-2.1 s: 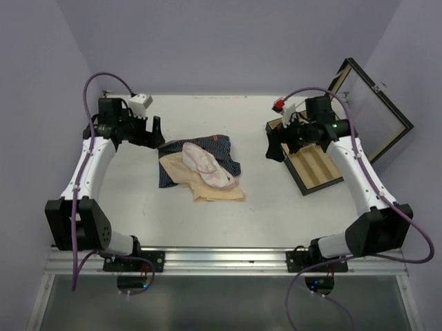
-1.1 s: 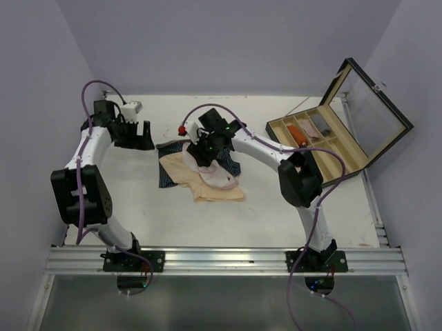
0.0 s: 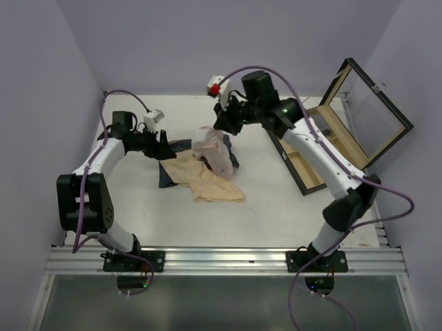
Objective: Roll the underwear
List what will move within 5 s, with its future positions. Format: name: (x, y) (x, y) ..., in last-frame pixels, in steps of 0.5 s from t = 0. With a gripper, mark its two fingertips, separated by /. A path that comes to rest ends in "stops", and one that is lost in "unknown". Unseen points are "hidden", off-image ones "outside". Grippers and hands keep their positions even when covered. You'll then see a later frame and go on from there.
white underwear with pink trim: (215, 151) (250, 159) (240, 173) (228, 187) (228, 188) (228, 187) (226, 181) (211, 165) (200, 159) stops
navy striped underwear: (198, 159) (196, 158) (166, 130) (164, 130) (156, 127) stops
beige underwear: (200, 179) (200, 179) (170, 147) (169, 148) (163, 144) (163, 143) (163, 143) (161, 143) stops
robot's left gripper: (167, 151)/(176, 155) (199, 166)/(205, 167) (167, 135)/(174, 134) (157, 135)/(169, 137) (193, 157)/(202, 167) (214, 163)/(221, 173) (212, 167)/(212, 167) (186, 153)/(188, 154) (174, 135)/(184, 148) (182, 179)/(184, 195) (186, 179)/(186, 183)
robot's right gripper: (215, 126)/(215, 126) (242, 128)/(242, 128) (229, 146)/(229, 146) (210, 183)/(215, 171) (248, 174)/(257, 167) (257, 181)/(261, 178) (264, 168)/(264, 168) (242, 153)/(251, 148) (245, 163)/(254, 161) (231, 157)/(240, 156) (235, 159)/(235, 159)

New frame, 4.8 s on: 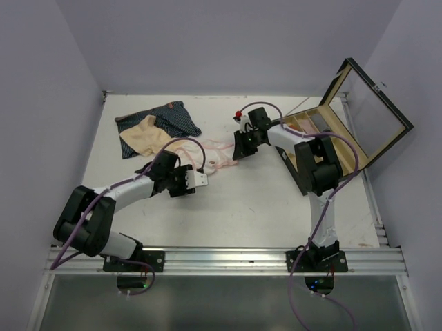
white underwear with pink trim: (200, 159) (206, 163) (214, 171) (216, 169) (217, 168) (218, 168) (218, 168) (219, 168) (220, 171) (221, 182) (227, 190)
robot's left gripper: (184, 178)/(186, 190) (190, 188)/(190, 188) (190, 175)/(190, 175) (183, 157)/(186, 161) (191, 177)/(192, 186) (192, 173)/(192, 182) (194, 171)/(194, 179) (195, 175)/(195, 175) (188, 183)/(188, 183) (190, 214)/(190, 214) (217, 199)/(215, 206)
robot's right gripper: (234, 158)/(235, 158) (238, 160)/(238, 160) (246, 166)/(246, 166) (249, 172)/(249, 172) (249, 171)/(249, 171) (249, 171)/(249, 171) (249, 172)/(249, 172) (249, 171)/(249, 171) (257, 171)/(257, 171) (258, 178)/(258, 178) (249, 154)/(255, 153)

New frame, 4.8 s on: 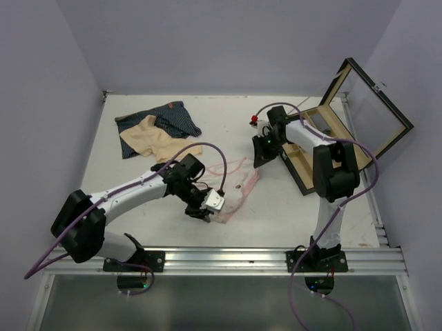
white underwear with pink trim: (228, 188) (224, 196) (220, 205) (212, 205) stops
robot's left gripper: (213, 214)/(210, 220) (207, 178)/(207, 181) (204, 208)/(204, 210) (197, 172)/(199, 175) (187, 157)/(190, 160) (200, 172)/(203, 177) (196, 179)/(198, 186) (193, 192)/(195, 200) (187, 206)/(188, 215) (185, 215)/(185, 215) (183, 217)/(183, 217)
robot's right gripper: (254, 166)/(256, 166) (250, 160)/(256, 158) (249, 180)/(252, 180) (217, 172)/(220, 172) (233, 175)/(237, 173) (243, 200)/(247, 199) (240, 207)/(244, 205) (243, 210)/(244, 210) (244, 210)/(244, 210) (247, 204)/(247, 204) (258, 203)/(258, 203)

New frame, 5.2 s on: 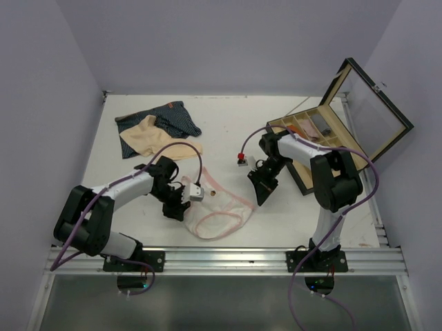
robot's left gripper: (184, 215)/(183, 219) (188, 166)/(191, 173) (190, 163)/(193, 169) (180, 183)/(184, 191) (184, 177)/(188, 183) (190, 174)/(194, 180) (184, 170)/(188, 175) (182, 170)/(186, 174) (187, 174)/(192, 180) (203, 162)/(207, 168) (205, 174)/(206, 175)
robot's right gripper: (259, 204)/(259, 204) (250, 200)/(254, 198) (243, 203)/(245, 201) (246, 204)/(246, 204) (249, 208)/(249, 208) (249, 208)/(249, 208) (249, 203)/(249, 203) (254, 209)/(254, 209) (256, 206)/(256, 206) (262, 205)/(268, 203) (257, 211)/(262, 212)

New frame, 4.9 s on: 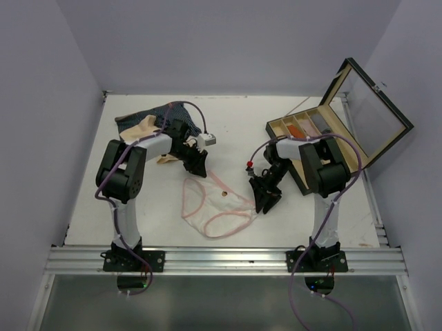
robot's left gripper: (205, 174)/(206, 175) (195, 168)/(198, 173) (240, 184)/(239, 191) (249, 200)/(247, 207) (247, 202)/(246, 205) (249, 209)/(249, 209) (247, 222)/(247, 222) (232, 176)/(233, 187) (195, 166)/(200, 172) (202, 173)/(203, 175) (186, 159)/(188, 161)
robot's right gripper: (257, 211)/(263, 212) (256, 191)/(256, 191) (254, 196)/(254, 196) (254, 199)/(254, 199) (254, 199)/(254, 199) (254, 199)/(254, 199) (259, 202)/(259, 202) (261, 191)/(262, 191) (261, 190)/(267, 186) (263, 198)/(268, 197) (255, 177)/(256, 176)

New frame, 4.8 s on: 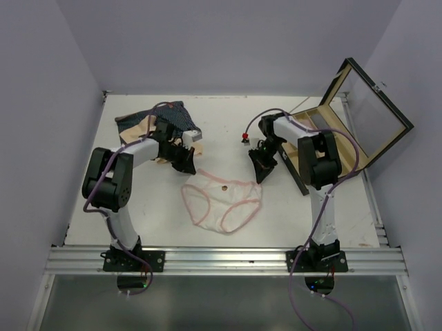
white underwear with pink trim: (222, 201) (218, 192) stops
robot's left gripper: (195, 172)/(195, 172) (187, 149)/(193, 155) (182, 165)/(189, 171) (179, 170)/(187, 176) (177, 170)/(187, 177) (174, 169)/(185, 177) (173, 169)/(185, 177) (173, 169)/(187, 179) (176, 147)/(192, 157) (190, 161)/(196, 166) (195, 168)/(195, 168)
robot's right gripper: (258, 183)/(258, 183) (259, 170)/(263, 168) (251, 195)/(255, 188) (245, 195)/(249, 188) (252, 195)/(253, 191) (253, 189)/(253, 189) (261, 197)/(261, 196) (245, 197)/(249, 183) (250, 180)/(259, 172) (256, 181)/(263, 179) (259, 187)/(260, 187)

